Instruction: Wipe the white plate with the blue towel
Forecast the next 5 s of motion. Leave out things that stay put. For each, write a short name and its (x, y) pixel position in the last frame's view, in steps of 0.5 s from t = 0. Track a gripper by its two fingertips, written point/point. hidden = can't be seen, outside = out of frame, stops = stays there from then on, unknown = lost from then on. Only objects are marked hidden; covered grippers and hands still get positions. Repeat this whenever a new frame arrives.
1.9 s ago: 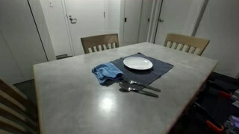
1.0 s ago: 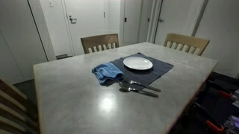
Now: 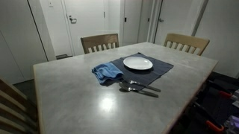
gripper: outside outside (171, 7)/(156, 7) (167, 10)/(152, 11) (137, 21)/(119, 15) (120, 35)/(103, 32) (117, 49)/(102, 48) (117, 54)/(102, 55) (111, 67)/(98, 69) (113, 64)/(101, 68) (118, 68)/(107, 73)

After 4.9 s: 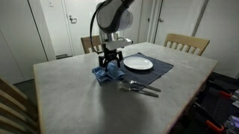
blue towel: (108, 73) (107, 73) (106, 73) (105, 72) (105, 72) (105, 71) (106, 70) (107, 63) (109, 58) (116, 56) (123, 55)
metal fork: (141, 85) (141, 85) (140, 84) (137, 84) stops
metal spoon: (138, 90) (138, 90) (137, 91) (135, 91) (134, 91) stops
gripper: (118, 68)/(107, 73) (114, 68)/(101, 72) (113, 70)/(100, 73) (111, 70)/(101, 73) (107, 70)/(104, 71) (109, 68)/(108, 69) (109, 69)/(107, 69) (107, 67)/(105, 67) (110, 54)/(108, 54) (113, 49)/(112, 49) (123, 52)/(122, 53)

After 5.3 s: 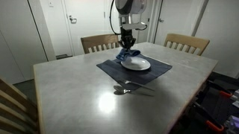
blue towel: (127, 54) (124, 61) (125, 62) (132, 64) (135, 64) (138, 64) (135, 64) (132, 64) (138, 64) stops
gripper: (129, 53)/(128, 54) (125, 59)/(124, 60) (126, 62)/(125, 62) (133, 64)/(131, 64) (137, 67)/(136, 67) (140, 64)/(139, 65) (135, 63)/(134, 64) (132, 67)/(131, 67) (143, 66)/(141, 66) (140, 63)/(138, 63) (130, 63)/(129, 63)

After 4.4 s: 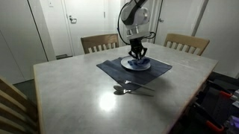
blue towel: (139, 63) (139, 63) (139, 63) (138, 62) (131, 60) (122, 53) (112, 52) (106, 57) (103, 64) (100, 68) (100, 68)
gripper: (141, 64)/(140, 64) (132, 63)/(131, 63) (134, 66)/(133, 66) (141, 64)/(140, 64) (134, 62)/(133, 62) (125, 53)/(123, 53) (112, 49)/(111, 49) (103, 56)/(102, 56) (103, 65)/(102, 65) (103, 66)/(99, 67) (105, 62)/(96, 63)

